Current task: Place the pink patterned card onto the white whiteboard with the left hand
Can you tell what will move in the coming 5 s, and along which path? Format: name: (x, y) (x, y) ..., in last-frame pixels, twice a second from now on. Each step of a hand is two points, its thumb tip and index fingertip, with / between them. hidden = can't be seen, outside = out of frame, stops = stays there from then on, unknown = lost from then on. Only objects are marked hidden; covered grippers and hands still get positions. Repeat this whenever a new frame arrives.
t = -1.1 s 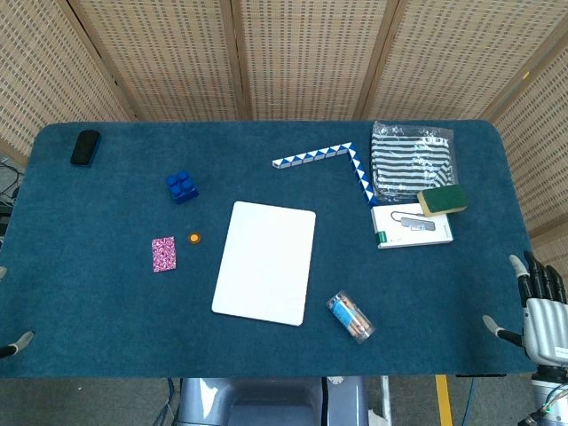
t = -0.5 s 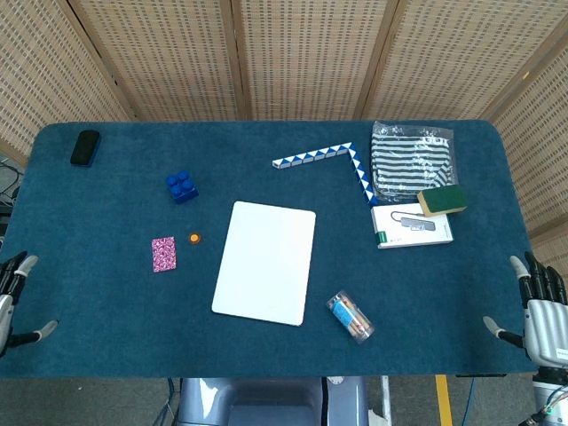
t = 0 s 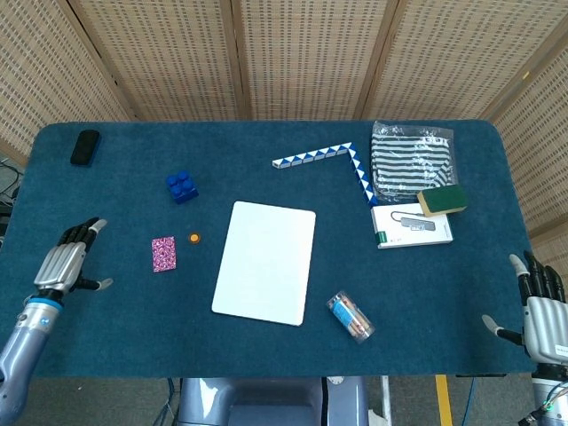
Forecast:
pink patterned card: (164, 254) (164, 254) (164, 254) (164, 254) (164, 254) (163, 256) (159, 256) (182, 247) (233, 252) (255, 254) (257, 255)
left robot hand: (111, 281)/(105, 222) (140, 273)/(141, 228) (155, 275)/(158, 236) (160, 274)/(160, 236) (159, 274)/(160, 237) (157, 276)/(158, 240) (153, 271)/(152, 245) (174, 261)/(176, 233) (223, 268)/(231, 234) (235, 269)/(250, 221) (216, 261)/(229, 214)

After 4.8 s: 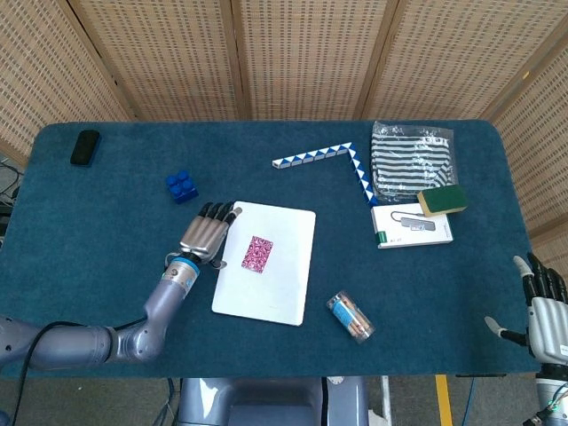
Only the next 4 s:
small round orange magnet: hidden (194, 238) (194, 238) (194, 238) (195, 238) (212, 235) (246, 243) (256, 249) (257, 249)
left robot hand: (225, 264)/(240, 209) (202, 256)/(212, 221) (192, 249)/(198, 227) (190, 248)/(196, 230) (191, 247)/(196, 230) (209, 243)/(214, 227) (243, 252)/(249, 235) (252, 263)/(267, 219) (217, 248)/(226, 190)

